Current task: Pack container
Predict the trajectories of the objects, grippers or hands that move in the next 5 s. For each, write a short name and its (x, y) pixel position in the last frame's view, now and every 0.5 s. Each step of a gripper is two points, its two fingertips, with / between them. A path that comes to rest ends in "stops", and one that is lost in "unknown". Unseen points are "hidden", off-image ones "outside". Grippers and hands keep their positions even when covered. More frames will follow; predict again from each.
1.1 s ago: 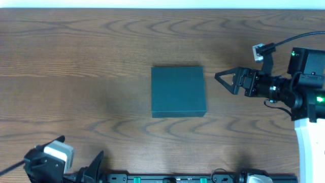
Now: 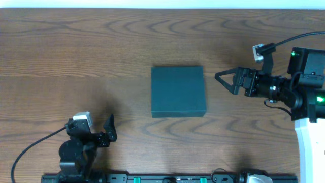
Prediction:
right gripper: (215, 77)/(216, 75) (215, 77)/(216, 75) (216, 77)/(217, 75) (219, 77)/(220, 74) (222, 79)/(226, 76) (230, 95)/(259, 92) (226, 107)/(262, 105) (217, 117)/(254, 116) (214, 119)/(252, 118) stops

